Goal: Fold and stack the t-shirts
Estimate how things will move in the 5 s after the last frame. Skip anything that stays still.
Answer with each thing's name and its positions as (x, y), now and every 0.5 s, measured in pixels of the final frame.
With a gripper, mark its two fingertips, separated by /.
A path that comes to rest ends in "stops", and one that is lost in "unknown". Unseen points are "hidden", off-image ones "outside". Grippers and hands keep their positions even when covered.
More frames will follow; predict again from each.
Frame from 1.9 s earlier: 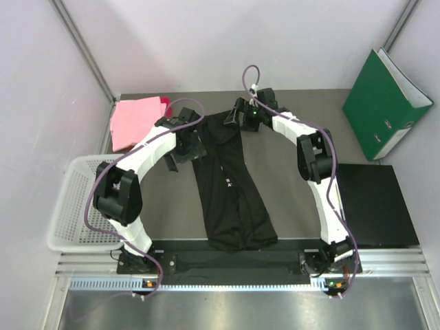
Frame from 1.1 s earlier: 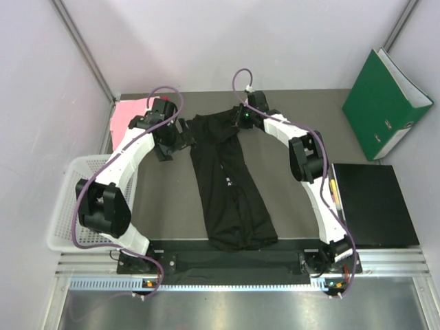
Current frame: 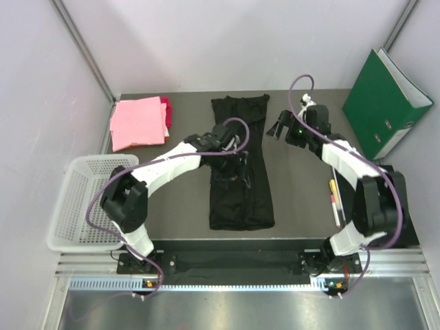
robot's left gripper: (228, 187)/(248, 185) (240, 217)/(253, 217) (248, 221)/(260, 221) (247, 216)/(259, 216) (241, 216)/(252, 217) (249, 218)/(249, 218) (247, 215)/(247, 215) (225, 218)/(247, 220) (190, 221)/(211, 215) (208, 224)/(222, 218) (217, 221)/(217, 221)
robot's right gripper: (268, 133)/(286, 139) (275, 164)/(294, 170) (277, 171)/(296, 176) (277, 176)/(296, 180) (277, 177)/(296, 180) (277, 178)/(296, 182) (276, 183)/(294, 187) (275, 186)/(294, 191) (269, 208)/(283, 218) (262, 215)/(270, 223) (267, 223)/(267, 223)

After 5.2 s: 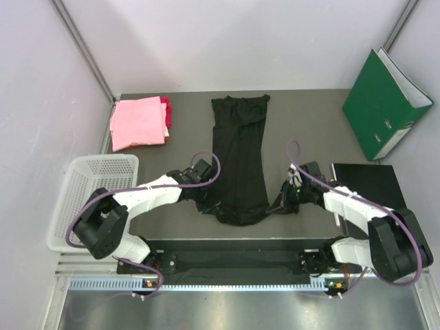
black t-shirt: (239, 162) (239, 146) (239, 140) (239, 137) (239, 137) (239, 137) (239, 137) (240, 139) (241, 146) stops
robot's left gripper: (221, 213)/(221, 213) (220, 177)/(220, 177) (220, 150)/(220, 150) (204, 141)/(219, 134) (197, 174)/(213, 165) (211, 174)/(220, 168) (216, 171)/(216, 171) (217, 172)/(217, 172) (216, 175)/(216, 175) (217, 152)/(217, 152) (224, 134)/(224, 134)
robot's right gripper: (268, 211)/(268, 211) (264, 173)/(264, 173) (256, 143)/(256, 143) (251, 131)/(269, 136) (258, 161)/(275, 168) (252, 169)/(260, 176) (260, 173)/(260, 174) (262, 173)/(262, 173) (268, 179)/(268, 179) (269, 158)/(270, 158) (265, 143)/(265, 143)

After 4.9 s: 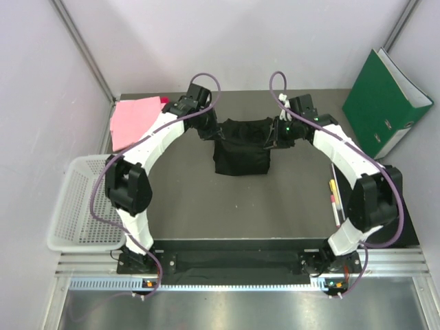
robot's left gripper: (223, 138)/(223, 138) (218, 123)/(218, 123) (208, 125)/(221, 117) (205, 132)/(215, 124) (213, 126)/(220, 120) (220, 124)/(221, 124) (219, 124)/(219, 124) (204, 126)/(215, 118) (155, 111)/(174, 110) (160, 123)/(174, 132) (152, 126)/(161, 132)
robot's right gripper: (266, 147)/(267, 147) (264, 127)/(265, 127) (261, 120)/(274, 124) (263, 116)/(281, 123) (258, 132)/(273, 141) (261, 128)/(275, 138) (261, 128)/(275, 138) (261, 129)/(277, 138) (262, 131)/(279, 139) stops

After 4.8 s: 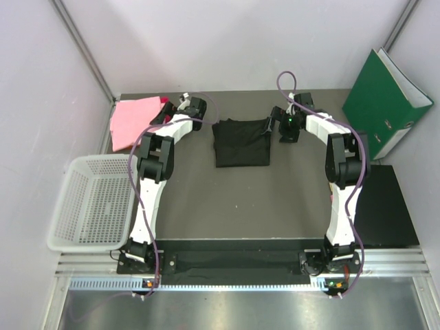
black t-shirt: (242, 143) (242, 143) (242, 143) (242, 143) (242, 143) (242, 143) (243, 143) (243, 143) (242, 143) (235, 138) (206, 124)
stack of folded pink and red t-shirts: (140, 123) (139, 123) (163, 126) (169, 128) stops
robot's left gripper: (150, 124)/(164, 133) (157, 132)/(158, 132) (183, 137)/(184, 137) (186, 133)/(203, 141) (185, 139)/(204, 143) (190, 123)/(211, 119) (212, 139)/(230, 133) (221, 143)/(232, 138) (229, 141)/(230, 141) (223, 130)/(223, 130) (196, 108)/(196, 108)
robot's right gripper: (263, 134)/(280, 141) (264, 134)/(280, 141) (264, 134)/(280, 142) (264, 136)/(280, 144) (264, 134)/(279, 142) (260, 138)/(263, 139) (264, 139)/(265, 140) (265, 140)/(266, 140) (260, 132)/(274, 140) (270, 133)/(286, 141) (269, 135)/(286, 143)

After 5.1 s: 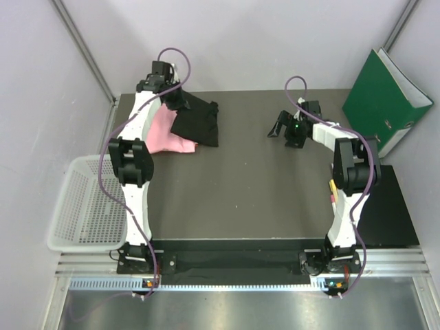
black t-shirt: (196, 120) (178, 113) (174, 117) (171, 120) (169, 120) (168, 121) (168, 121) (168, 121) (165, 122) (140, 123) (120, 123)
stack of folded pink and red t-shirts: (170, 128) (170, 128) (171, 128) (171, 128) (171, 129) (171, 129) (171, 129) (171, 129) (168, 129) (144, 129) (125, 129)
robot's left gripper: (187, 108)/(187, 108) (162, 103)/(163, 103) (153, 106)/(154, 105) (151, 121)/(152, 121) (142, 124)/(151, 119) (141, 114)/(160, 106) (209, 107)/(209, 107) (204, 124)/(204, 124) (196, 131)/(196, 131) (175, 133)/(175, 133) (144, 139)/(144, 139)
robot's right gripper: (269, 136)/(285, 144) (268, 136)/(285, 144) (266, 134)/(282, 142) (264, 133)/(280, 141) (264, 133)/(280, 141) (256, 128)/(273, 133) (248, 128)/(265, 131) (253, 135)/(270, 139) stops

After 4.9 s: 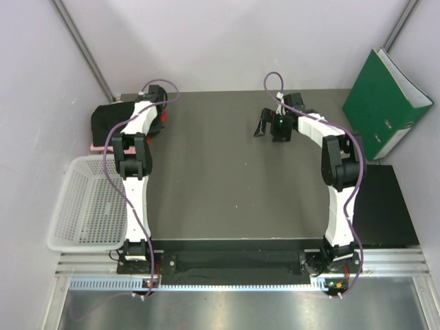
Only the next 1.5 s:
robot's left gripper: (150, 137)/(150, 137) (144, 136)/(144, 136) (145, 131)/(157, 127) (175, 119)/(196, 118)
robot's right gripper: (255, 136)/(272, 140) (255, 137)/(272, 142) (255, 138)/(272, 143) (276, 131)/(298, 132)

